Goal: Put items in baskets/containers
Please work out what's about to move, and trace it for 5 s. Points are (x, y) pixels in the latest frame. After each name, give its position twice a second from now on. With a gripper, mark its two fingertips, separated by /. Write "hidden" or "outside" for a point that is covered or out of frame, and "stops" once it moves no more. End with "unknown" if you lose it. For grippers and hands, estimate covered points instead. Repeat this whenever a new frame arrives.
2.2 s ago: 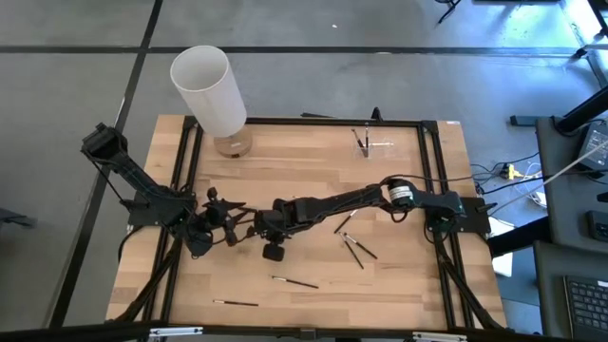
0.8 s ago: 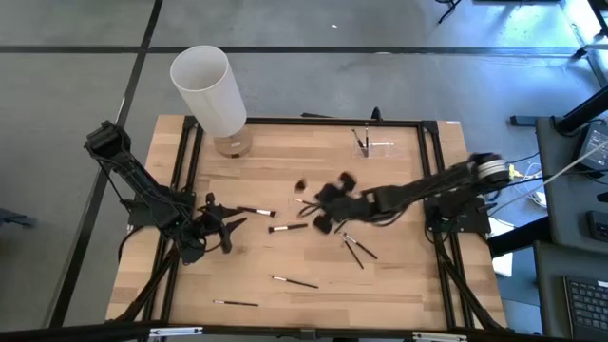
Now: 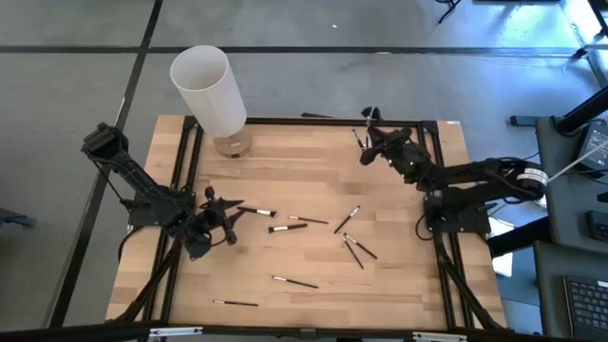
large fluffy makeup brush: (369, 126) (366, 125) (358, 125) (358, 136) stops
thin black makeup brush: (361, 246) (361, 246) (361, 246) (361, 246) (361, 246) (361, 246) (361, 246) (360, 246) (360, 246) (363, 223) (366, 199)
robot's right gripper: (367, 128)/(369, 127) (364, 126)/(366, 125) (356, 127)/(358, 125) (355, 128)/(361, 124) (348, 154)/(353, 150) (354, 217)/(357, 213) (357, 244)/(361, 237) (352, 241)/(356, 234) (354, 243)/(357, 235) (357, 234)/(358, 233) (361, 172)/(362, 171)

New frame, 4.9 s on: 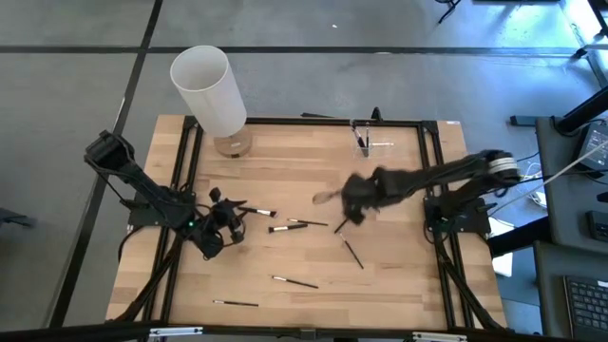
thin black makeup brush: (366, 199) hidden hidden (374, 138) (374, 138) (374, 138) (374, 138) (374, 138) (374, 138) (374, 138) hidden
robot's right gripper: (359, 193)/(360, 192) (382, 116)/(382, 116) (363, 142)/(363, 141) (348, 192)/(352, 190) (348, 216)/(352, 215) (352, 216)/(350, 212) (341, 213)/(338, 209) (352, 218)/(345, 210) (358, 214)/(354, 209) (355, 212)/(354, 211) (369, 193)/(368, 192)

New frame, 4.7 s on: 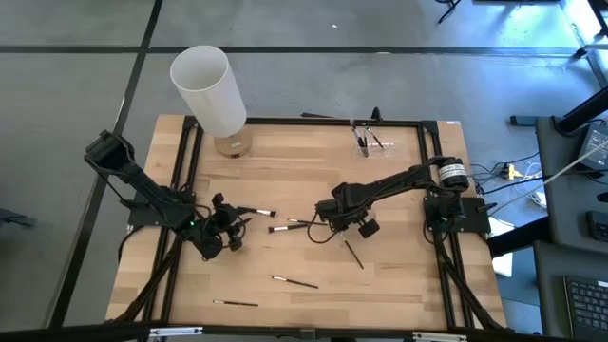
thin black makeup brush: (346, 219) hidden hidden (368, 134) (367, 137) hidden (380, 156) (387, 165) (387, 162) (389, 163) (394, 177)
robot's right gripper: (356, 211)/(356, 211) (368, 173)/(367, 172) (387, 132)/(386, 131) (405, 121)/(404, 120) (389, 143)/(390, 142) (383, 154)/(383, 154) (386, 169)/(387, 169) (394, 173)/(395, 173) (399, 163)/(400, 163) (393, 161)/(396, 162) (399, 152)/(404, 152)

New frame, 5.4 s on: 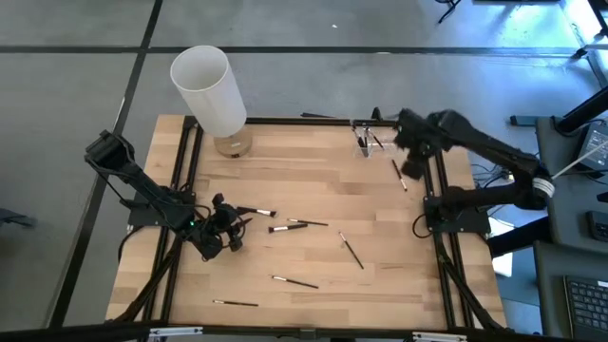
thin black makeup brush: (400, 176) hidden hidden hidden (401, 175) (401, 175) (401, 175) (401, 175) (401, 175) (399, 177) (383, 191)
robot's left gripper: (250, 213)/(252, 219) (250, 207)/(253, 214) (250, 213)/(253, 219) (250, 212)/(253, 218) (273, 202)/(275, 209) (312, 177)/(315, 185) (304, 174)/(306, 181) (300, 158)/(302, 165) (299, 154)/(301, 161) (295, 151)/(298, 159) (297, 162)/(298, 170)
robot's right gripper: (415, 158)/(418, 153) (419, 178)/(417, 173) (403, 185)/(404, 179) (366, 176)/(368, 171) (357, 170)/(358, 164) (369, 174)/(372, 170) (395, 180)/(400, 178) (401, 177)/(409, 174) (401, 179)/(407, 177) (401, 184)/(402, 184) (386, 201)/(387, 201)

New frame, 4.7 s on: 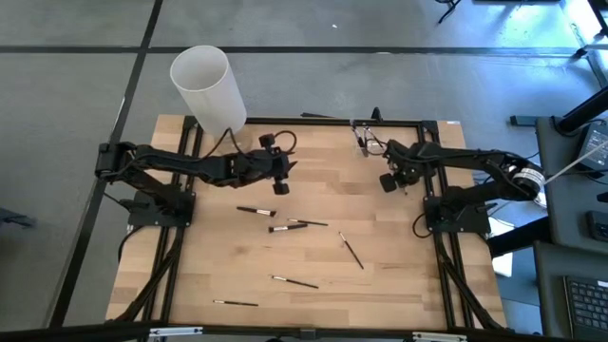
thin black makeup brush: (398, 179) (373, 199) (351, 207) (338, 216) (336, 224) (335, 223) (333, 219) (327, 194) (330, 184) (330, 195) (329, 195)
robot's left gripper: (294, 153)/(296, 160) (300, 170)/(301, 178) (312, 186)/(310, 194) (325, 196)/(321, 205) (332, 203)/(327, 208) (328, 200)/(327, 201) (328, 197)/(327, 198) (330, 197)/(330, 198) (330, 189)/(330, 190) (330, 205)/(330, 206) (329, 208)/(328, 209)
robot's right gripper: (400, 190)/(401, 189) (374, 204)/(375, 204) (352, 212)/(353, 212) (340, 221)/(341, 221) (333, 220)/(333, 220) (333, 220)/(333, 219) (331, 213)/(331, 212) (341, 171)/(342, 165) (343, 177)/(345, 171) (333, 189)/(334, 179) (334, 197)/(334, 188)

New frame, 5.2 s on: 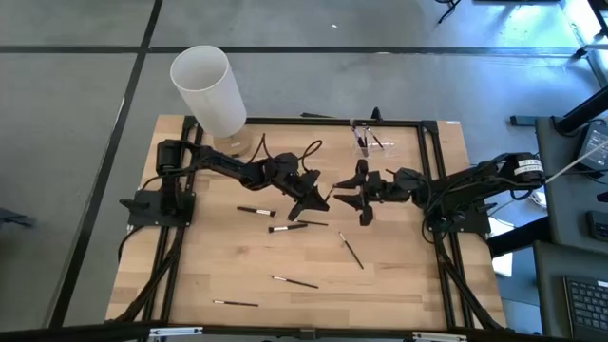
thin black makeup brush: (329, 196) (329, 196) (329, 188) hidden hidden hidden hidden hidden (366, 139) stops
robot's left gripper: (329, 208)/(328, 209) (329, 208)/(328, 209) (330, 202)/(330, 205) (317, 177)/(320, 188) (314, 176)/(318, 187) (312, 176)/(315, 188) (311, 173)/(314, 184) (287, 156)/(292, 169) (282, 161)/(287, 175) (271, 151)/(276, 164) (253, 142)/(259, 155)
robot's right gripper: (333, 196)/(333, 186) (325, 195)/(325, 189) (326, 185)/(326, 183) (348, 141)/(350, 140) (375, 123)/(378, 122) (371, 131)/(373, 130) (362, 130)/(365, 128) (339, 149)/(341, 147) (330, 214)/(331, 211) (326, 228)/(326, 228) (280, 234)/(280, 231)

